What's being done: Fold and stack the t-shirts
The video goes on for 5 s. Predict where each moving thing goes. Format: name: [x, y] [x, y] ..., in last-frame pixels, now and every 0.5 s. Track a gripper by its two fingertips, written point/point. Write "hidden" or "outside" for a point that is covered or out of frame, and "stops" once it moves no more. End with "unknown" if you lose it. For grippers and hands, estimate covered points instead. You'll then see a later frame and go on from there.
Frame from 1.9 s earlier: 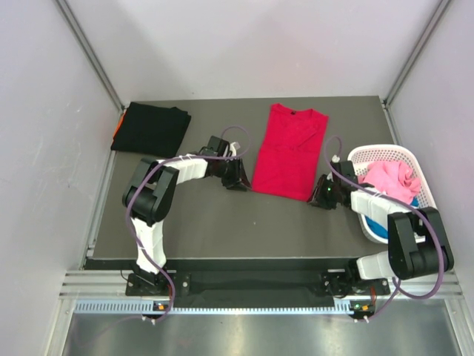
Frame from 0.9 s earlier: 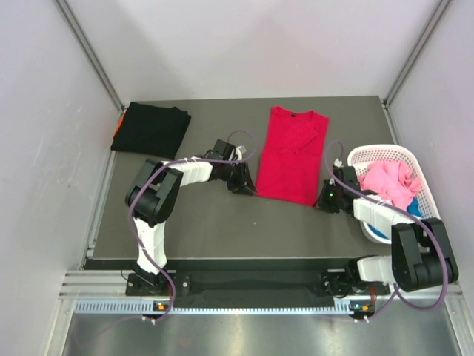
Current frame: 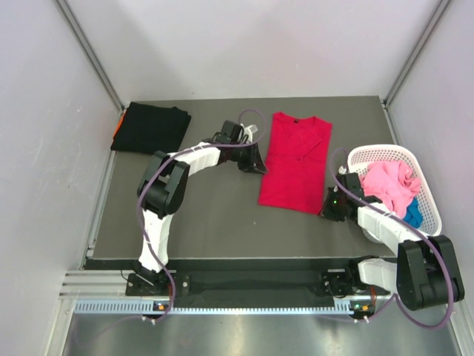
red t-shirt: [295, 163] [295, 163] [295, 163] [295, 163] [296, 164] [297, 166] [297, 171] [298, 177] [299, 179] [299, 180] [300, 183]
robot's left gripper: [265, 172]/[267, 172] [268, 165]/[270, 165] [261, 162]/[264, 161] [251, 190]/[256, 188] [261, 199]/[266, 198] [263, 201]/[266, 201] [257, 209]/[261, 208] [249, 223]/[257, 221] [257, 222]/[262, 221] [259, 222]/[259, 222] [258, 218]/[258, 218]
robot's right gripper: [321, 214]/[321, 214] [321, 215]/[321, 215] [321, 215]/[321, 215] [321, 215]/[321, 215] [321, 216]/[321, 216] [322, 218]/[322, 218] [324, 220]/[324, 220] [322, 233]/[322, 233] [322, 232]/[322, 232] [323, 234]/[323, 234] [324, 237]/[324, 237]

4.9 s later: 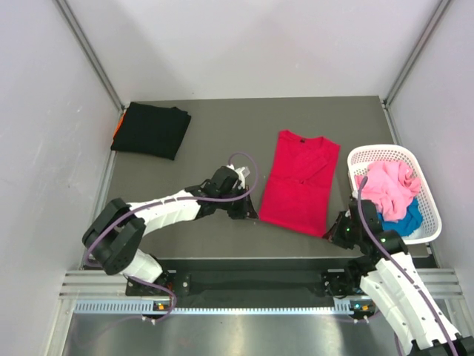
red t-shirt: [300, 184] [301, 180] [303, 171] [303, 166] [304, 163] [306, 157] stops
robot's left gripper: [258, 218]/[258, 218] [262, 205]/[262, 205] [277, 170]/[277, 170] [278, 145]/[278, 145] [288, 132]/[288, 132] [287, 124]/[287, 124] [284, 120]/[285, 120] [261, 134]/[266, 132] [263, 166]/[267, 166] [268, 166]/[273, 165] [275, 169]/[275, 169]
robot's right gripper: [324, 237]/[324, 237] [328, 228]/[328, 228] [336, 202]/[336, 202] [334, 168]/[334, 168] [338, 157]/[338, 157] [341, 149]/[341, 149] [336, 142]/[336, 142] [335, 135]/[343, 139] [332, 152]/[341, 157] [332, 159]/[341, 164] [331, 160]/[341, 165]

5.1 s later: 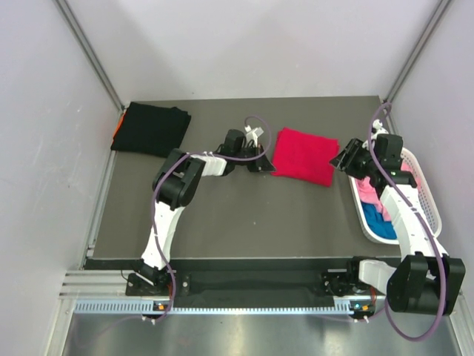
red t-shirt: [305, 156] [292, 165] [279, 179] [278, 179] [278, 179] [280, 178] [280, 178] [280, 178] [280, 178] [274, 176] [257, 171]
robot's left gripper: [275, 170]/[275, 170] [263, 184]/[263, 184] [248, 202]/[252, 201] [235, 182]/[241, 180] [244, 174]/[249, 172] [244, 170]/[250, 167] [246, 169]/[253, 167] [249, 171]/[256, 169] [247, 174]/[255, 172] [254, 173]/[254, 173] [233, 160]/[233, 160]
robot's right gripper: [331, 162]/[340, 166] [319, 179]/[329, 182] [309, 187]/[322, 190] [300, 171]/[313, 174] [298, 164]/[309, 166] [300, 159]/[306, 161] [299, 157]/[305, 160] [302, 145]/[312, 149] [305, 141]/[317, 144] [307, 146]/[318, 149] [308, 149]/[320, 152]

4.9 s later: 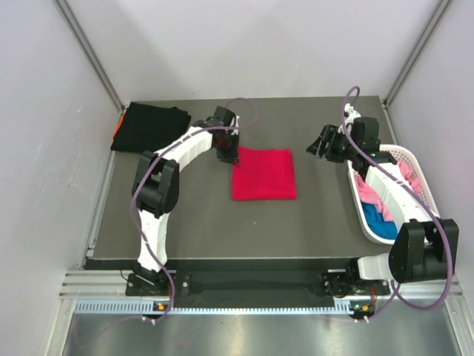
red t-shirt: [264, 174] [215, 155] [179, 134] [172, 129] [167, 127] [159, 126] [152, 129] stops
robot's left gripper: [237, 164]/[237, 164] [194, 138]/[194, 138] [167, 116]/[167, 116] [153, 108]/[153, 108] [143, 104]/[143, 104] [130, 102]/[131, 102] [127, 110]/[146, 116] [180, 121]/[202, 121] [216, 161]/[231, 164] [215, 158]/[230, 162] [214, 156]/[229, 160]
robot's right gripper: [308, 150]/[320, 152] [307, 151]/[320, 153] [305, 151]/[317, 154] [303, 151]/[315, 154] [303, 151]/[315, 153] [303, 151]/[314, 153] [305, 151]/[318, 154] [313, 154]/[334, 156] [318, 163]/[339, 165] stops

